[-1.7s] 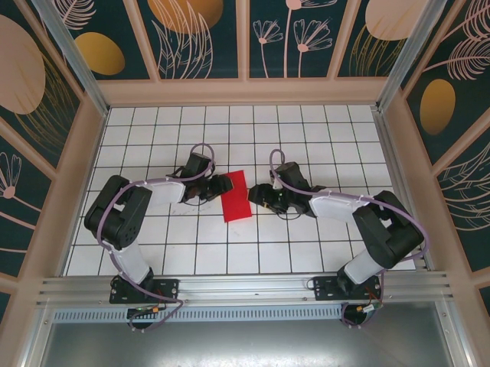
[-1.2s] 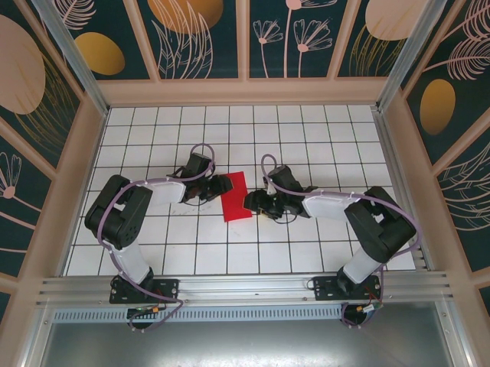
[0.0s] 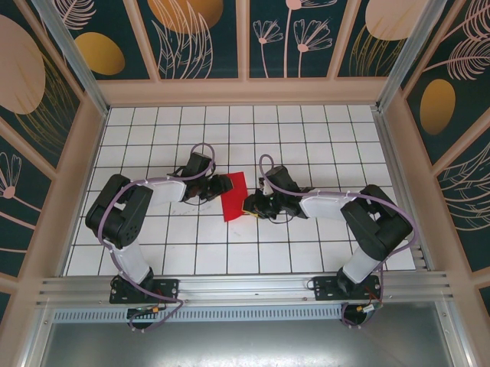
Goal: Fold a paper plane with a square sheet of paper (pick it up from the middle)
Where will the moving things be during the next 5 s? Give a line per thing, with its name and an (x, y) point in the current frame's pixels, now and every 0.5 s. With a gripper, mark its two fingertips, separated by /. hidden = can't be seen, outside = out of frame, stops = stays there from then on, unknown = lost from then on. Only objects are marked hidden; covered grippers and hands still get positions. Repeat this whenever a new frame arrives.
robot's left gripper: (221, 192)/(230, 187) (222, 192)/(231, 187) (222, 180)/(230, 176) (222, 186)/(228, 184) (222, 186)/(228, 184) (222, 186)/(228, 184) (222, 186)/(228, 184) (223, 186)/(228, 184) (223, 186)/(228, 184) (214, 183)/(222, 178) (201, 184)/(208, 179)
robot's right gripper: (243, 209)/(246, 211) (237, 206)/(237, 206) (233, 203)/(234, 203) (231, 201)/(231, 201) (227, 198)/(227, 198) (229, 201)/(229, 201) (227, 202)/(228, 202) stops

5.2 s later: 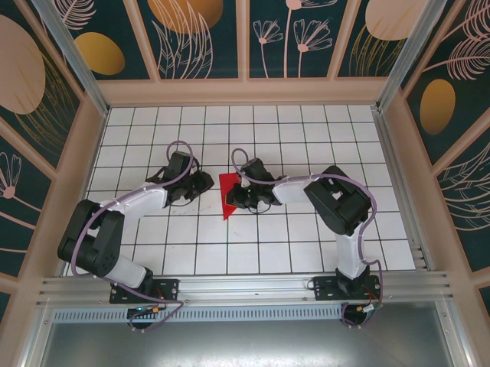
robot's left gripper: (206, 186)/(211, 183) (221, 193)/(222, 193) (223, 200)/(223, 200) (223, 200)/(224, 200) (224, 200)/(224, 200) (224, 200)/(224, 200) (224, 200)/(224, 200) (224, 200)/(224, 199) (224, 200)/(224, 199) (224, 198)/(225, 198) (231, 192)/(235, 190)
robot's right gripper: (227, 202)/(228, 202) (228, 202)/(228, 202) (228, 203)/(228, 203) (229, 201)/(230, 201) (235, 199)/(235, 199) (239, 201)/(239, 201) (239, 197)/(239, 198) (252, 195)/(252, 195) (242, 193)/(242, 193) stops

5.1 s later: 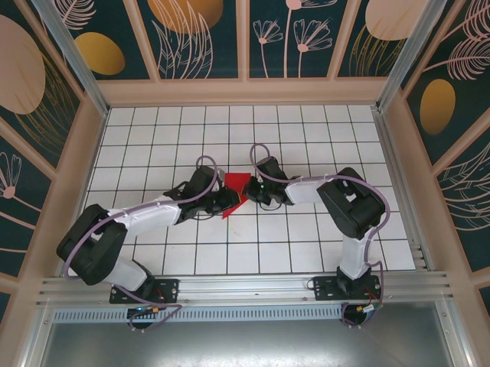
robot's left gripper: (235, 201)/(238, 200) (230, 210)/(233, 209) (228, 211)/(230, 210) (227, 210)/(229, 210) (229, 210)/(230, 210) (229, 210)/(230, 210) (230, 210)/(231, 209) (230, 209)/(231, 209) (232, 206)/(233, 206) (236, 207)/(237, 207) (233, 210)/(233, 210)
robot's right gripper: (245, 193)/(245, 194) (244, 194)/(245, 194) (244, 194)/(245, 194) (245, 193)/(245, 194) (241, 191)/(241, 191) (238, 200)/(238, 200) (259, 193)/(259, 193) (244, 195)/(244, 195) (243, 199)/(243, 199) stops

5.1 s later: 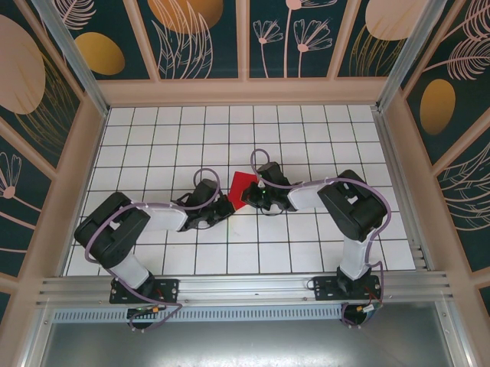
robot's left gripper: (232, 210)/(232, 210) (228, 210)/(228, 209) (234, 205)/(234, 205) (230, 211)/(230, 211) (226, 216)/(227, 215) (222, 217)/(222, 217) (225, 214)/(226, 214) (227, 214)/(227, 214) (227, 215)/(228, 214) (228, 214)/(229, 214) (232, 201)/(237, 200)
robot's right gripper: (243, 199)/(243, 199) (243, 199)/(244, 199) (243, 199)/(244, 199) (243, 199)/(244, 199) (244, 199)/(244, 199) (243, 199)/(244, 199) (243, 199)/(243, 199) (242, 198)/(242, 198) (233, 204)/(233, 204) (257, 192)/(257, 192) (265, 180)/(272, 184)

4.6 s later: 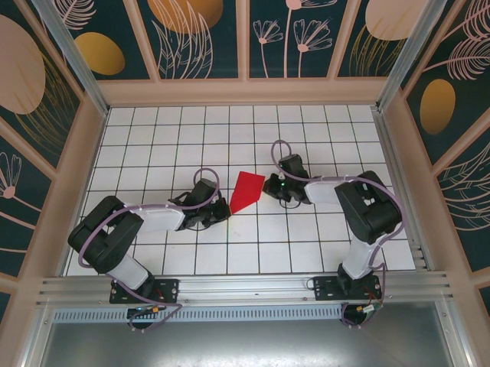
robot's left gripper: (228, 214)/(229, 214) (234, 195)/(238, 194) (235, 196)/(237, 195) (234, 195)/(236, 194) (234, 195)/(236, 194) (233, 194)/(235, 194) (232, 195)/(235, 194) (225, 192)/(230, 190) (210, 184)/(230, 179) (216, 177)/(237, 185) (227, 186)/(243, 201)
robot's right gripper: (264, 189)/(264, 189) (264, 183)/(271, 189) (258, 192)/(265, 199) (253, 193)/(259, 198) (254, 192)/(260, 198) (249, 193)/(253, 198) (245, 193)/(248, 197) (244, 197)/(244, 198) (249, 182)/(249, 182) (252, 184)/(252, 184) (251, 189)/(252, 189)

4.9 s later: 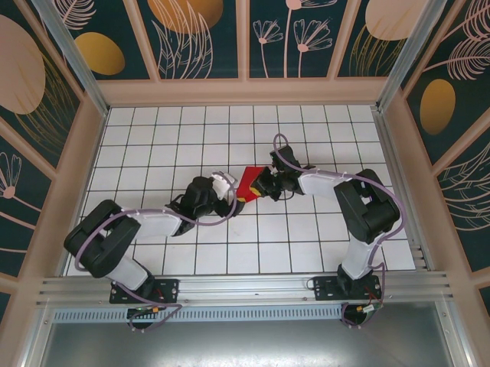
red paper sheet: (251, 185) (251, 185) (252, 186) (251, 186) (248, 189) (245, 191) (242, 193) stops
robot's left gripper: (225, 185)/(242, 199) (236, 188)/(247, 200) (242, 190)/(247, 197) (246, 193)/(247, 195) (245, 195)/(246, 196) (238, 199)/(240, 200) (235, 198)/(237, 198) stops
robot's right gripper: (252, 189)/(252, 189) (254, 188)/(254, 189) (251, 187)/(251, 188) (249, 186)/(255, 194) (258, 180)/(266, 189) (252, 182)/(257, 188) (245, 187)/(250, 192) (241, 188)/(247, 193) stops

